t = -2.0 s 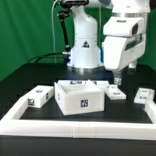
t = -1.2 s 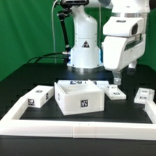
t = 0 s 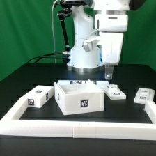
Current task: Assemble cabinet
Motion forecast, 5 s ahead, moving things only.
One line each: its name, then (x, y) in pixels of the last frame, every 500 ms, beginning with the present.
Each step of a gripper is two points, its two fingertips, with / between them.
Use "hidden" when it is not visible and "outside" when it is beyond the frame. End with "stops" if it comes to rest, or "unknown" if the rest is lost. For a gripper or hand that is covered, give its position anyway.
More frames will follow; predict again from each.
white cabinet body: (79, 97) (79, 97) (79, 97) (79, 97) (79, 97) (79, 97) (79, 97) (79, 97) (81, 99) (86, 102) (91, 104)
gripper: (107, 78)/(103, 71) (101, 76)/(94, 69) (94, 75)/(86, 69) (90, 76)/(81, 70) (83, 78)/(76, 71) (82, 88)/(75, 79) (82, 93)/(75, 83) (79, 89)/(77, 86) (78, 88)/(78, 88) (85, 91)/(85, 91) (102, 97)/(102, 97)

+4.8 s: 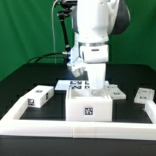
white cabinet body: (88, 104) (95, 105) (102, 107) (123, 110) (129, 112) stops
gripper: (95, 95)/(95, 95) (103, 97)/(103, 97) (107, 98)/(107, 97) (128, 101)/(127, 100) (134, 102)/(133, 101) (133, 103)/(131, 98) (129, 92)/(127, 84) (131, 84)/(134, 78) (140, 94)/(143, 86) (141, 94)/(145, 87) (146, 97)/(149, 89)

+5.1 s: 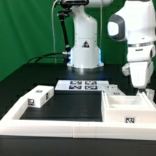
white cabinet door with handle: (144, 96) (144, 96) (144, 96) (138, 89) (133, 84) (131, 85) (130, 85) stops
gripper: (145, 97)/(148, 89) (144, 97)/(146, 91) (145, 94)/(145, 94) (143, 92)/(143, 91) (131, 81)/(131, 81) (130, 82)/(130, 82) (130, 83)/(129, 82) (129, 85)/(129, 84) (131, 84)/(131, 83) (130, 84)/(130, 83) (129, 84)/(129, 83)

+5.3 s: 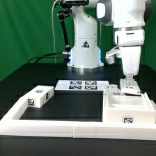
white cabinet door with handle: (130, 87) (131, 87) (131, 88) (133, 88) (133, 88) (133, 89) (134, 91) (136, 96) (136, 97) (136, 100) (137, 102)
gripper: (129, 84)/(129, 83) (130, 85)/(130, 84) (131, 85)/(130, 85) (133, 85)/(133, 85) (133, 85)/(132, 85) (133, 87)/(133, 86) (133, 87)/(133, 87) (136, 93)/(135, 92) (136, 94)/(136, 93) (135, 99)/(135, 98) (135, 101)/(135, 100)

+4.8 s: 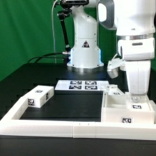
white cabinet door with handle: (114, 92) (114, 92) (114, 92) (114, 92) (114, 92) (114, 92) (114, 92) (114, 92) (113, 92) (112, 91) (111, 88)
gripper: (135, 101)/(135, 100) (136, 100)/(136, 98) (132, 91)/(131, 85) (125, 79)/(122, 72) (125, 82)/(119, 75) (125, 83)/(113, 76) (123, 83)/(110, 77) (121, 90)/(109, 83) (119, 92)/(110, 85) (115, 91)/(113, 89) (114, 90)/(113, 89)

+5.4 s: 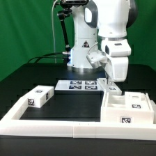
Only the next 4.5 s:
white cabinet door with handle: (109, 87) (112, 86) (115, 85) (117, 85) (115, 85) (115, 86) (116, 88) stops
gripper: (110, 85)/(109, 84) (107, 84)/(106, 84) (111, 84)/(111, 83) (118, 83)/(118, 82) (116, 83)/(116, 83) (115, 83)/(115, 82) (117, 86)/(117, 85) (117, 86)/(117, 85) (119, 85)/(119, 85) (118, 86)/(118, 85)

